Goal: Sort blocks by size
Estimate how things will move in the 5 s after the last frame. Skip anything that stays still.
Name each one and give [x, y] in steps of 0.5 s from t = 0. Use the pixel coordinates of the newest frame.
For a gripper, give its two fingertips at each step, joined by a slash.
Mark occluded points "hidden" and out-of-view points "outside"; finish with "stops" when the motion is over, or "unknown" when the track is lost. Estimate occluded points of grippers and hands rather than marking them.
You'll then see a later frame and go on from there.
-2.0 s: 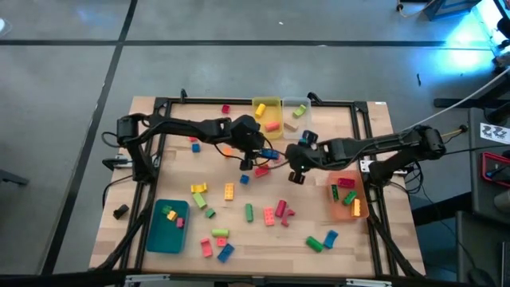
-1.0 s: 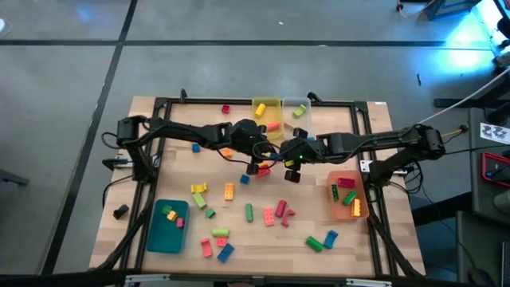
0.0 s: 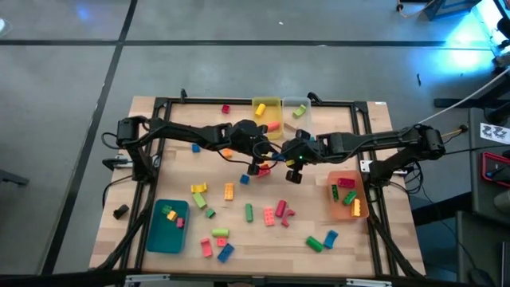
long blue brick: [278, 158] [303, 165] hidden hidden hidden hidden hidden [343, 192] stops
robot's left gripper: [278, 156]/[277, 161] [264, 154]/[263, 164] [246, 151]/[246, 160] [242, 146]/[243, 155] [227, 145]/[229, 154] [227, 148]/[228, 157] [228, 149]/[228, 154] [224, 156]/[225, 162] [194, 192]/[195, 198] [178, 211]/[179, 219] [175, 209]/[178, 218]
robot's right gripper: [283, 160]/[284, 155] [307, 166]/[308, 161] [336, 187]/[338, 182] [352, 196]/[354, 190] [350, 201]/[356, 184] [345, 203]/[351, 186] [333, 197]/[335, 180] [305, 179]/[311, 163] [297, 174]/[303, 159] stops

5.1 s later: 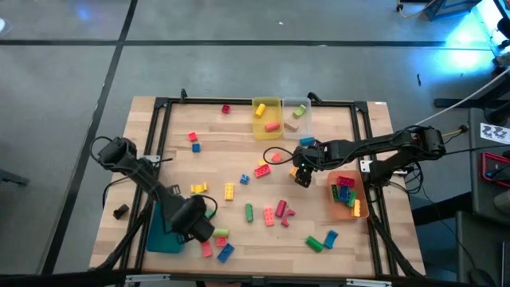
small yellow-orange brick: [294, 172] [294, 172] [294, 172] [294, 172] [294, 172] hidden hidden hidden [254, 141] [251, 130] [248, 128]
robot's left gripper: [175, 209]/[178, 219] [190, 198]/[194, 209] [221, 177]/[221, 189] [225, 147]/[227, 158] [226, 146]/[229, 156] [232, 145]/[234, 155] [237, 146]/[240, 156] [246, 151]/[246, 163] [246, 135]/[249, 147] [246, 128]/[251, 139] [245, 123]/[250, 134]
robot's right gripper: [297, 172]/[304, 158] [297, 175]/[303, 162] [294, 174]/[301, 161] [293, 175]/[299, 163] [290, 175]/[296, 162] [287, 171]/[294, 160] [284, 167]/[287, 161] [258, 155]/[260, 147] [248, 143]/[250, 134] [246, 133]/[250, 124] [242, 132]/[246, 123]

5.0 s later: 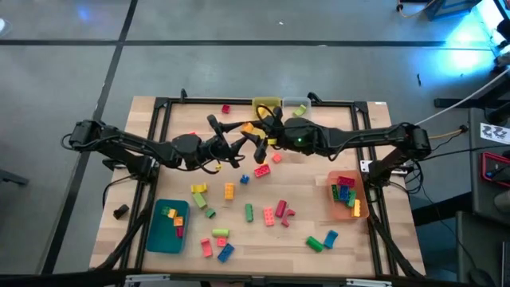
small yellow-orange brick: [248, 128] [247, 127] [247, 127] [243, 130] [226, 163] hidden hidden hidden [165, 229] [163, 231] [163, 233]
robot's left gripper: [245, 123]/[250, 134] [246, 124]/[250, 132] [246, 126]/[249, 130] [243, 126]/[245, 131] [226, 163]/[227, 168] [176, 213]/[178, 217] [164, 215]/[168, 218] [164, 212]/[168, 215] [160, 213]/[167, 219] [167, 218]/[172, 224] [172, 214]/[178, 220]
robot's right gripper: [242, 132]/[246, 123] [241, 132]/[246, 123] [242, 132]/[246, 123] [251, 134]/[258, 119] [278, 143]/[282, 129] [277, 155]/[281, 142] [277, 155]/[282, 143] [276, 155]/[282, 144] [276, 156]/[283, 146] [274, 158]/[281, 148] [273, 161]/[280, 151]

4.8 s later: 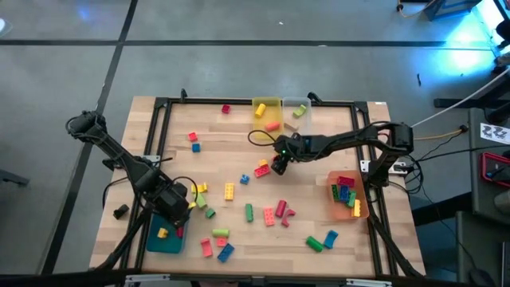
small red brick: [277, 158] hidden hidden hidden hidden hidden [258, 163] [258, 166] [258, 167] [258, 167] [252, 173]
robot's left gripper: [169, 216]/[175, 222] [172, 214]/[178, 219] [174, 212]/[180, 218] [175, 211]/[181, 217] [187, 217]/[192, 223] [216, 185]/[220, 193] [236, 164]/[237, 174] [253, 168]/[252, 177] [259, 166]/[257, 173] stops
robot's right gripper: [274, 159]/[281, 149] [270, 159]/[277, 149] [275, 164]/[282, 154] [274, 166]/[281, 156] [276, 168]/[282, 159] [273, 167]/[275, 160] [259, 167]/[259, 159] [258, 173]/[258, 165] [257, 173]/[258, 166] [257, 173]/[258, 166] [257, 172]/[258, 160]

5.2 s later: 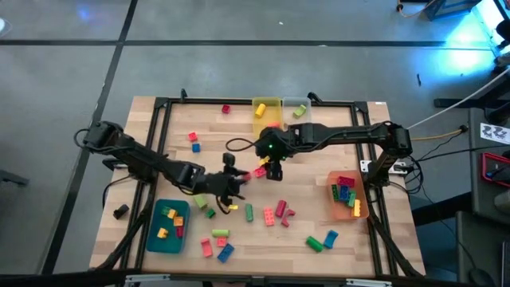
small red brick: [246, 177] hidden hidden hidden hidden hidden hidden hidden hidden [167, 227] [167, 227]
robot's left gripper: [248, 173]/[247, 178] [205, 210]/[206, 214] [171, 230]/[175, 234] [163, 223]/[168, 228] [166, 220]/[172, 225] [167, 219]/[173, 224] [167, 219]/[173, 224] [167, 219]/[173, 225] [186, 212]/[189, 218] [214, 157]/[218, 163] [227, 139]/[229, 145]
robot's right gripper: [262, 165]/[263, 152] [268, 169]/[267, 156] [266, 175]/[264, 163] [267, 180]/[264, 169] [264, 178]/[261, 167] [263, 176]/[261, 164] [264, 172]/[261, 161] [263, 174]/[260, 165] [268, 171]/[266, 164] [291, 180]/[290, 173] [319, 192]/[319, 183]

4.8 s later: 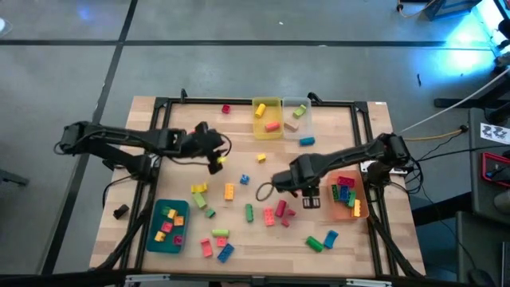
robot's left gripper: [226, 143]/[228, 149] [227, 136]/[228, 141] [225, 133]/[227, 138] [203, 136]/[206, 139] [201, 137]/[204, 140] [194, 137]/[202, 142] [190, 131]/[198, 137] [192, 131]/[197, 139] [190, 132]/[195, 140] [193, 136]/[197, 141] [204, 132]/[207, 135]
robot's right gripper: [312, 189]/[311, 181] [332, 196]/[333, 188] [349, 189]/[352, 181] [350, 189]/[354, 179] [348, 189]/[352, 180] [345, 190]/[349, 181] [342, 185]/[346, 176] [340, 187]/[344, 177] [338, 187]/[342, 178] [330, 183]/[334, 174] [313, 176]/[317, 166]

